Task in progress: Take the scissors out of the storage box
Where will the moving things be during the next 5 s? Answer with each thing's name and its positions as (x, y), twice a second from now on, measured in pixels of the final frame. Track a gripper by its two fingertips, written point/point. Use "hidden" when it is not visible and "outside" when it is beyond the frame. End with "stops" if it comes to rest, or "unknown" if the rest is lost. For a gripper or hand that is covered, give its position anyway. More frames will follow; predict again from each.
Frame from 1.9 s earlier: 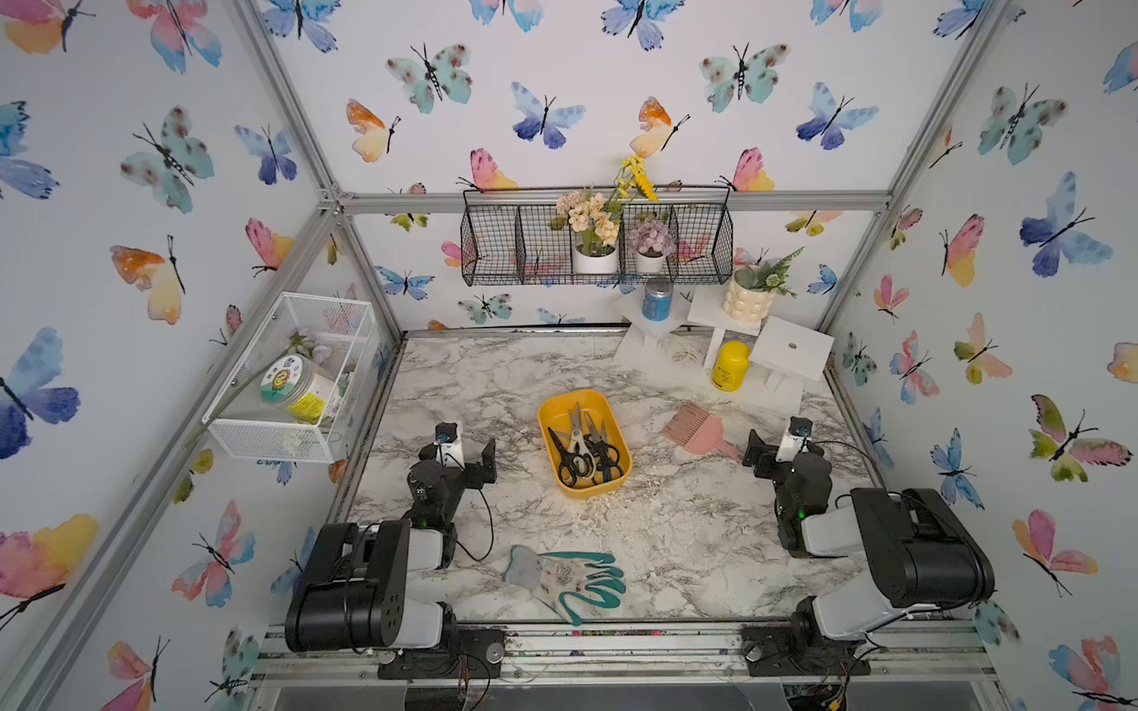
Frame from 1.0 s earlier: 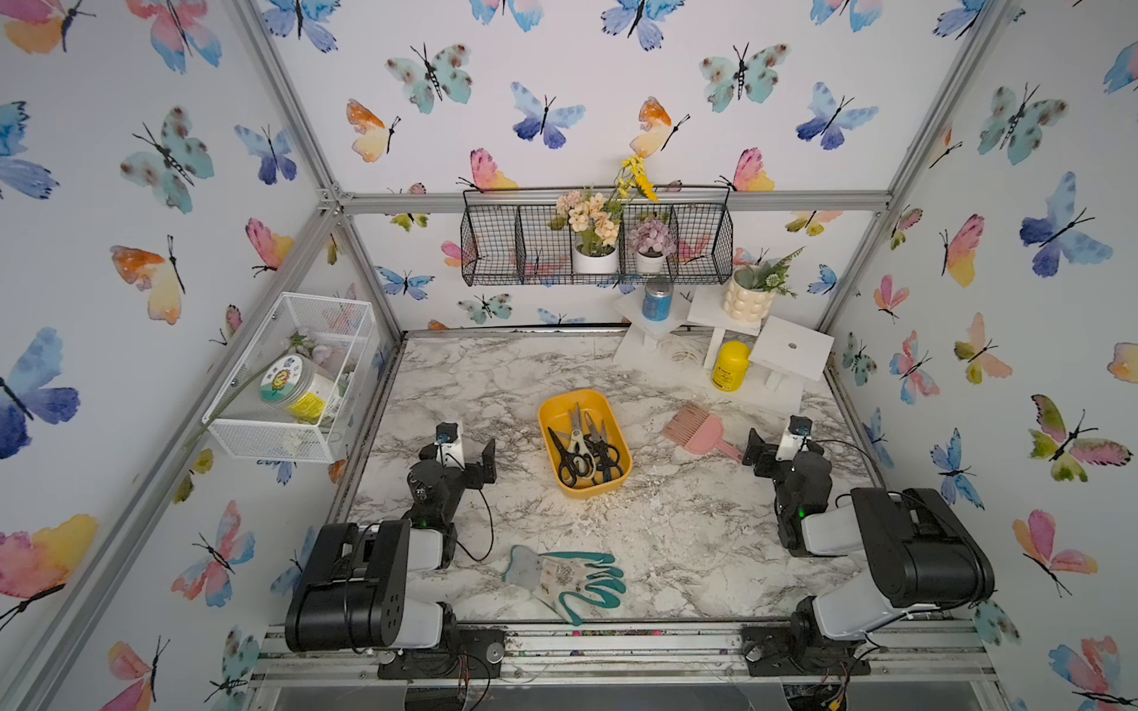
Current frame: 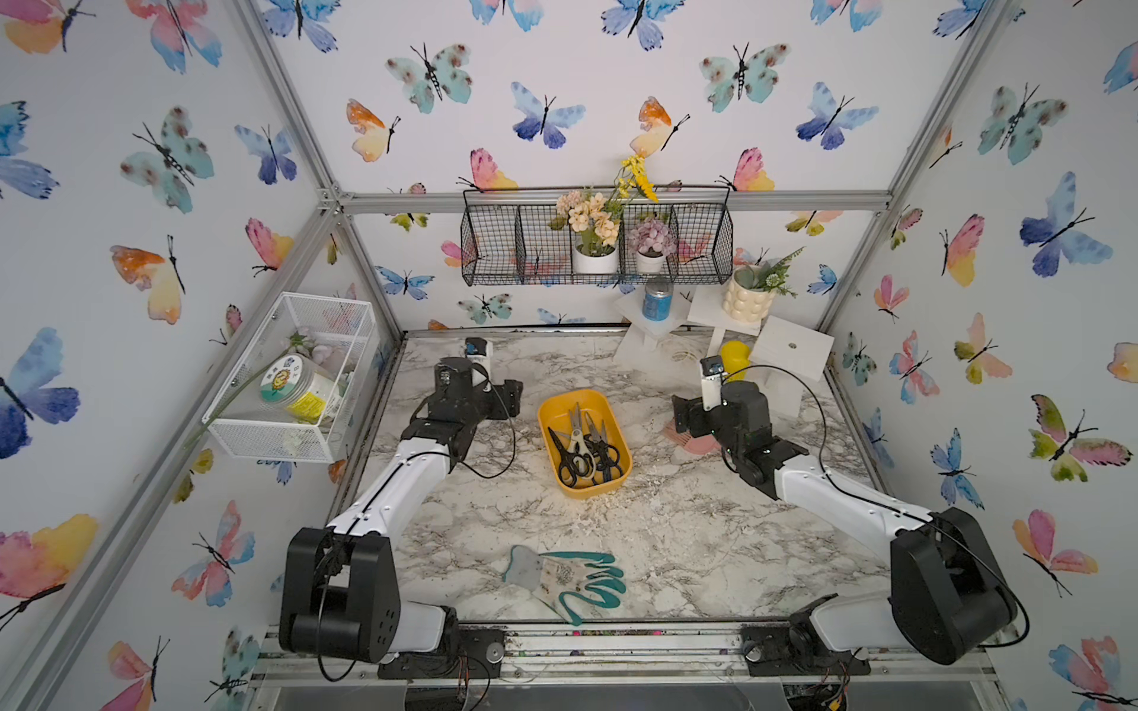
yellow storage box: (583, 443) (583, 443) (583, 445) (578, 445) (572, 443) (569, 442) (565, 440) (547, 429) (533, 424) stops
all-black scissors: (567, 459) (567, 459) (566, 461) (562, 462) (556, 461) (554, 459) (554, 457) (550, 436) (575, 415) (599, 429) (611, 447)
cream-handled scissors: (580, 443) (580, 443) (578, 445) (573, 446) (567, 445) (565, 443) (561, 440) (549, 433) (540, 428) (529, 438) (528, 439)
black-handled scissors with silver blades: (599, 446) (599, 446) (598, 449) (593, 449) (587, 446) (583, 443) (579, 440) (562, 430) (547, 425) stops
small black-handled scissors: (578, 451) (578, 451) (577, 454) (571, 454) (565, 452) (562, 451) (558, 447) (538, 436) (520, 431) stops
left gripper: (512, 389)/(521, 382) (540, 436)/(553, 429) (544, 443)/(556, 437) (541, 443)/(551, 439) (537, 443)/(544, 439) (534, 443)/(541, 439) (531, 441)/(538, 438) (512, 432)/(520, 429) (498, 428)/(505, 425) stops
right gripper: (674, 409)/(676, 396) (624, 424)/(621, 411) (612, 432)/(609, 418) (589, 444)/(584, 430) (571, 458)/(564, 446) (567, 466)/(560, 456) (565, 465)/(561, 459) (561, 445)/(558, 440) (586, 428)/(583, 423) (610, 442)/(608, 437) (622, 459)/(620, 454)

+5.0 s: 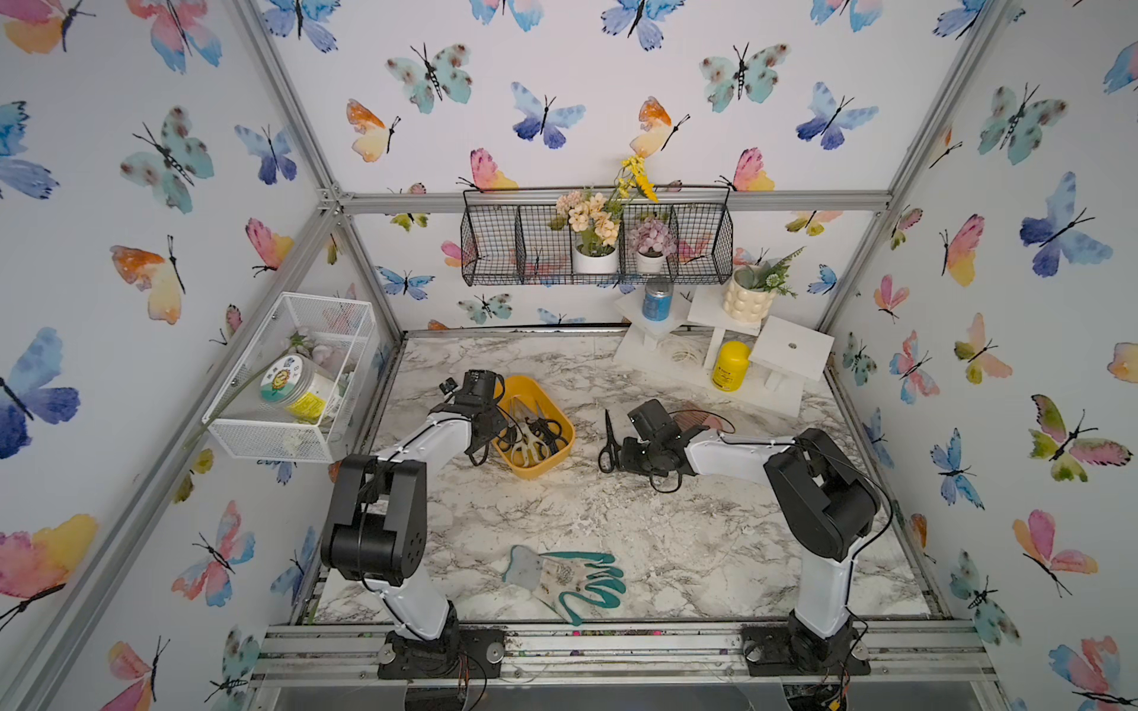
yellow storage box: (530, 425) (530, 425) (530, 425) (533, 427) (542, 427) (546, 427) (544, 427) (537, 427) (508, 423) (495, 421) (493, 419)
cream-handled scissors: (528, 439) (528, 439) (529, 439) (532, 439) (539, 440) (542, 441) (541, 435) (537, 414) (566, 424) (579, 437) (581, 448)
black-handled scissors with silver blades: (544, 425) (544, 425) (544, 425) (548, 427) (555, 428) (558, 428) (557, 428) (551, 427) (522, 423) (509, 420) (507, 417)
small black-handled scissors: (514, 432) (514, 432) (514, 432) (517, 434) (525, 434) (528, 434) (527, 434) (521, 434) (496, 430) (484, 428) (482, 426)
left gripper: (494, 430)/(501, 427) (494, 430)/(501, 427) (494, 430)/(501, 427) (498, 430)/(505, 427) (507, 430)/(514, 427) (511, 430)/(518, 427) (510, 430)/(517, 427) (501, 430)/(509, 427) (473, 430)/(481, 427) (462, 429)/(469, 425) (461, 426)/(468, 422)
right gripper: (622, 460)/(621, 455) (629, 467)/(627, 458) (613, 426)/(610, 415) (557, 418)/(551, 405) (555, 438)/(547, 427) (555, 448)/(548, 440) (554, 445)/(549, 440) (549, 428)/(546, 423) (574, 440)/(570, 434) (586, 452)/(581, 447) (590, 463)/(581, 454)

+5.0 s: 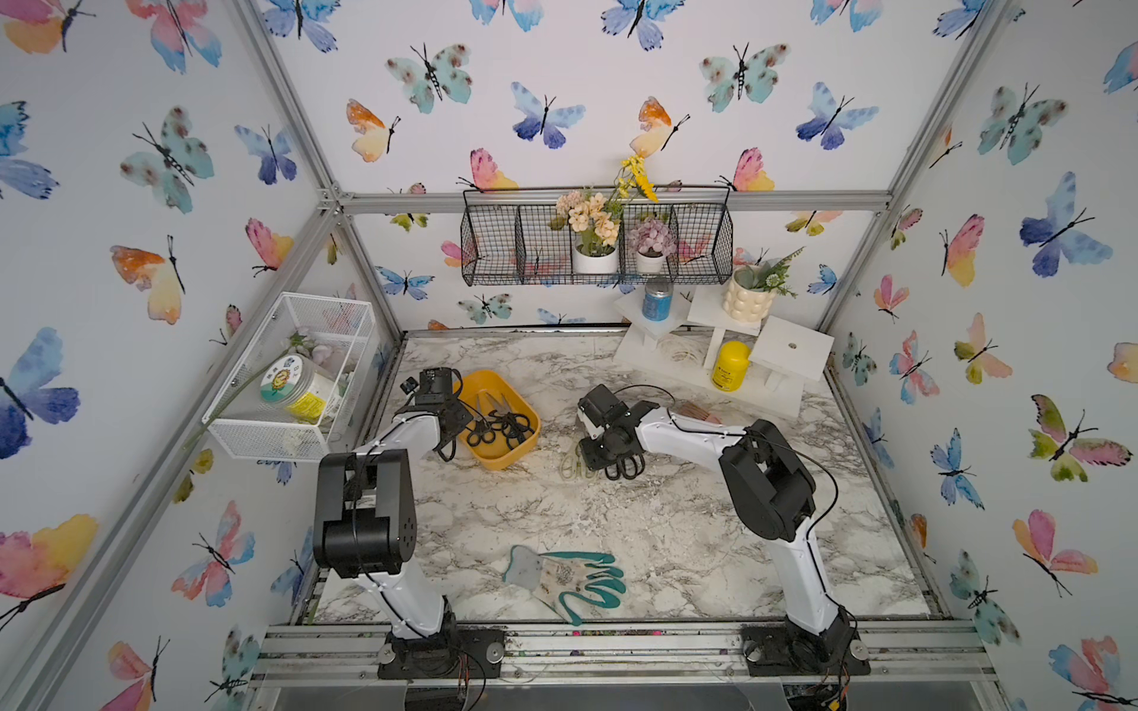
yellow storage box: (493, 419) (495, 406) (497, 389) (498, 379) stops
black-handled scissors with silver blades: (507, 418) (509, 406) (511, 389) (512, 379) (512, 379) (512, 379) (512, 379) (512, 379) (510, 363) (545, 396) (548, 439)
small black-handled scissors: (482, 427) (484, 413) (487, 394) (489, 382) stops
left gripper: (461, 427)/(468, 423) (463, 412)/(470, 408) (466, 392)/(473, 388) (468, 380)/(478, 374) (490, 382)/(504, 373) (502, 385)/(516, 376) (508, 387)/(519, 380) (510, 387)/(517, 384) (507, 373)/(514, 370) (535, 414)/(542, 410) (537, 456)/(544, 453)
right gripper: (590, 464)/(581, 455) (584, 443)/(575, 432) (583, 437)/(574, 424) (585, 439)/(576, 427) (585, 439)/(576, 427) (586, 438)/(577, 425) (587, 440)/(578, 427) (587, 441)/(578, 428) (587, 437)/(578, 425) (609, 419)/(602, 407) (610, 417)/(603, 405)

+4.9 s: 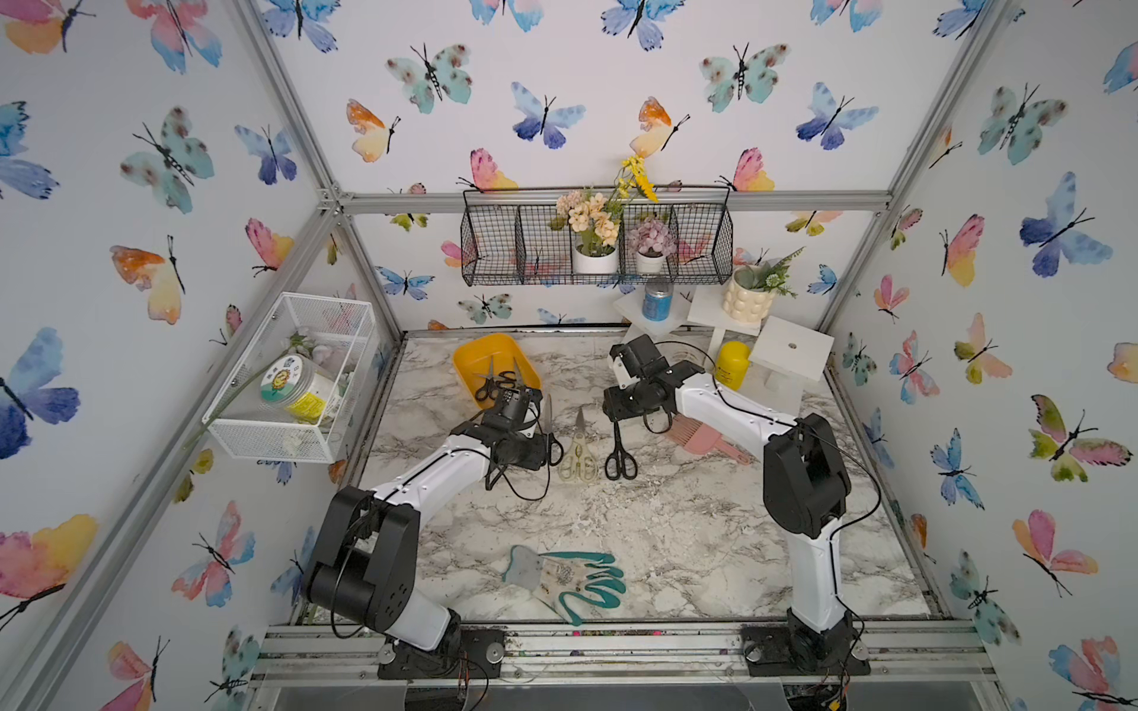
left gripper: (539, 453)/(546, 450) (532, 467)/(539, 464) (528, 469)/(535, 465) (525, 470)/(536, 465) (520, 438)/(535, 431) (508, 390)/(522, 383) (497, 392)/(511, 385) (496, 393)/(510, 387) (491, 391)/(504, 385) (486, 389)/(497, 384) (483, 389)/(495, 383)

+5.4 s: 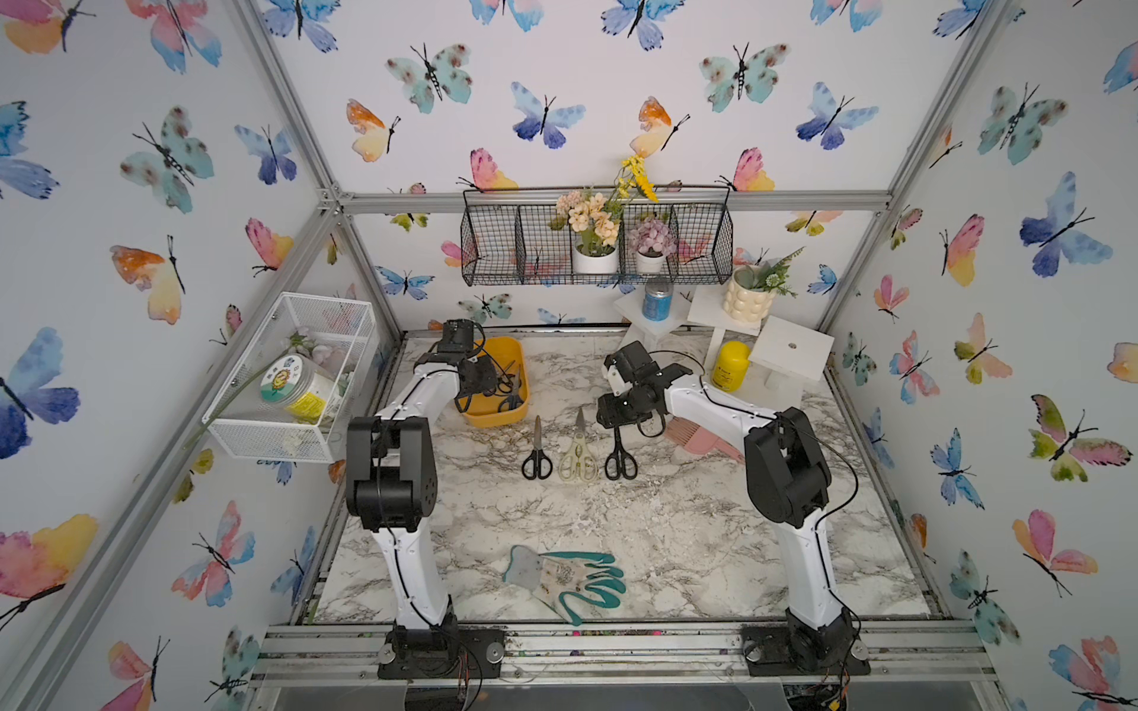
left gripper: (480, 387)/(496, 379) (483, 390)/(499, 382) (491, 391)/(504, 385) (496, 388)/(505, 383) (496, 380)/(505, 375) (505, 387)/(516, 380) (505, 398)/(518, 389) (498, 390)/(512, 383) (489, 392)/(503, 385) stops

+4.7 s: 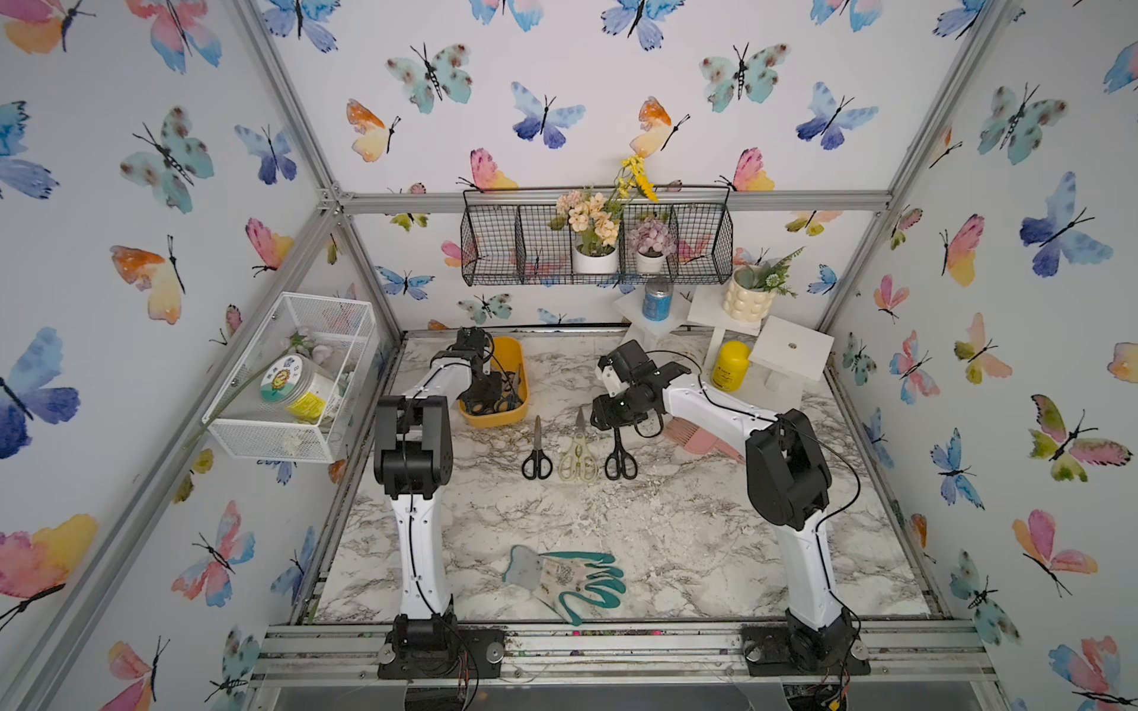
small black-handled scissors: (487, 391) (487, 391) (487, 391) (488, 391) (489, 391) (484, 391) (500, 469) (496, 477) (496, 460) stops
left gripper: (482, 393)/(494, 387) (484, 389)/(494, 386) (485, 391)/(493, 387) (486, 388)/(493, 386) (487, 386)/(494, 384) (480, 384)/(487, 382) (498, 460)/(505, 459) (494, 468)/(501, 466) (493, 451)/(500, 449) (494, 439)/(507, 436) (498, 403)/(512, 398)

